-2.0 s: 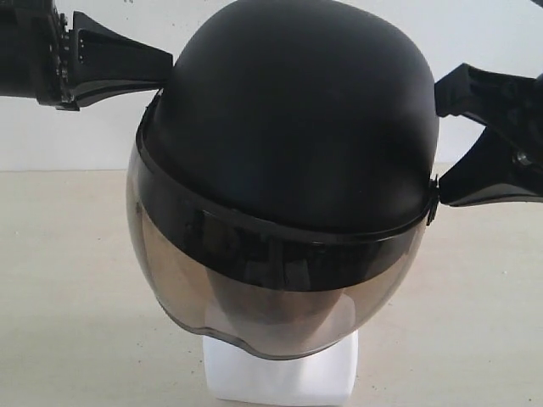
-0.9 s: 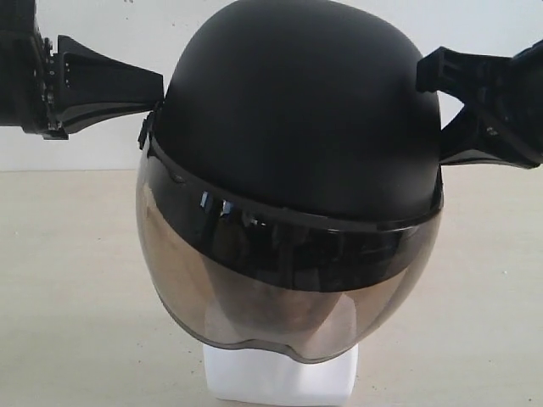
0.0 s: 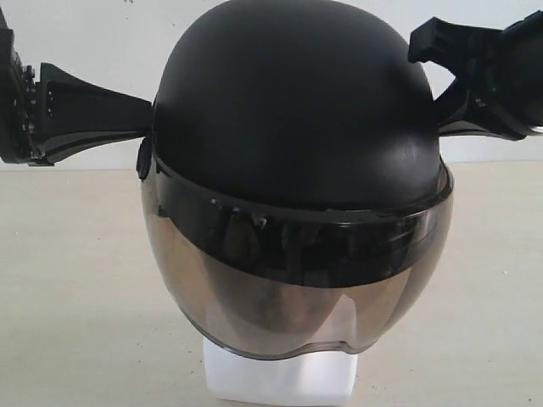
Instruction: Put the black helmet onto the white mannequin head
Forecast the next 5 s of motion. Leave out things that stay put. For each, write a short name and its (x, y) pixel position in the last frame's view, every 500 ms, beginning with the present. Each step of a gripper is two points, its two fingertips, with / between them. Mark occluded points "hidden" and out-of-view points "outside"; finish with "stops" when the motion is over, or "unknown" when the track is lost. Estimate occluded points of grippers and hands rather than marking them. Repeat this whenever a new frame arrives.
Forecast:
black helmet with tinted visor: (295, 178) (279, 176) (285, 176) (286, 176) (286, 176) (286, 176) (286, 176) (297, 176) (300, 176) (299, 175) (295, 176)
robot's left gripper: (98, 107)/(98, 105) (79, 124)/(79, 122) (82, 131)/(82, 129) (81, 136)/(82, 134) (22, 68)/(23, 66) (52, 116)/(52, 114) (63, 130)/(63, 128) (85, 137)/(85, 135) (99, 158)/(100, 156) (94, 118)/(94, 116) (105, 121)/(105, 120)
robot's right gripper: (423, 126)/(423, 126) (416, 134)/(416, 134) (439, 89)/(439, 89) (452, 88)/(452, 88) (481, 114)/(481, 114) (484, 113)/(484, 113) (484, 113)/(484, 113) (484, 114)/(484, 115) (483, 125)/(484, 126) (457, 144)/(457, 144) (479, 47)/(479, 47)

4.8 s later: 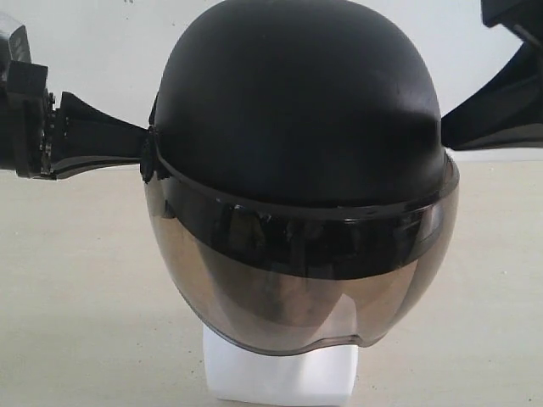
black helmet with tinted visor: (300, 175) (288, 177) (285, 177) (282, 177) (277, 177) stops
robot's left gripper: (102, 132)/(102, 130) (111, 108)/(111, 106) (118, 119)/(119, 118) (48, 79)/(49, 77) (69, 48)/(69, 46) (86, 98)/(86, 96) (100, 119)/(101, 117) (66, 115)/(66, 113) (66, 115)/(66, 113) (63, 109)/(63, 107) (63, 109)/(63, 107)
robot's right gripper: (454, 129)/(454, 129) (482, 52)/(482, 52) (485, 53)/(485, 53) (490, 114)/(490, 114) (444, 217)/(445, 217) (431, 200)/(431, 201) (425, 178)/(425, 178) (500, 165)/(500, 165) (466, 199)/(466, 199) (431, 230)/(431, 231) (396, 222)/(396, 222)

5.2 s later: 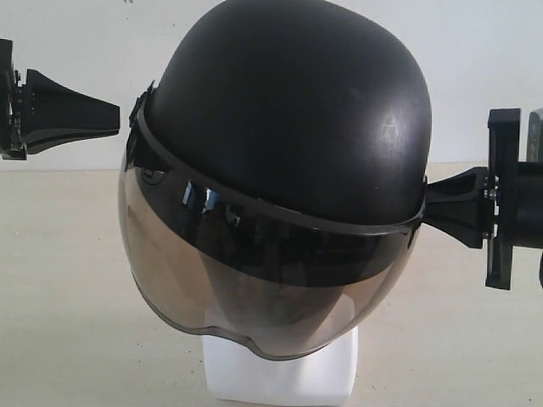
black helmet with tinted visor: (277, 176) (277, 176) (279, 174) (273, 176) (275, 175) (276, 175) (270, 175) (264, 175) (264, 174) (267, 174) (278, 175)
robot's left gripper: (63, 109)/(63, 107) (63, 109)/(63, 107) (63, 110)/(64, 107) (63, 110)/(64, 107) (63, 109)/(63, 107) (63, 109)/(63, 107) (63, 109)/(63, 107) (63, 109)/(63, 107) (60, 103)/(60, 101) (57, 98)/(57, 96) (41, 87)/(42, 85)
robot's right gripper: (394, 206)/(394, 206) (395, 198)/(395, 198) (402, 153)/(402, 153) (400, 164)/(400, 165) (427, 144)/(427, 145) (440, 98)/(440, 98) (437, 91)/(437, 91) (404, 123)/(404, 123) (416, 134)/(416, 134) (422, 134)/(423, 134) (491, 121)/(491, 121)

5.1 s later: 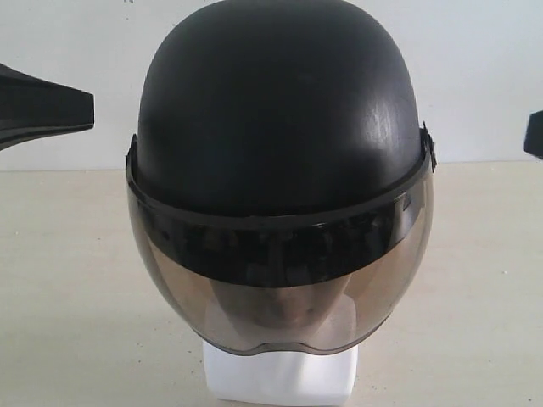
robot's left gripper: (36, 93)/(36, 91) (26, 169)/(26, 168) (25, 171)/(25, 170) outside stops
robot's right gripper: (528, 137)/(528, 137) outside outside outside outside outside outside outside outside outside outside

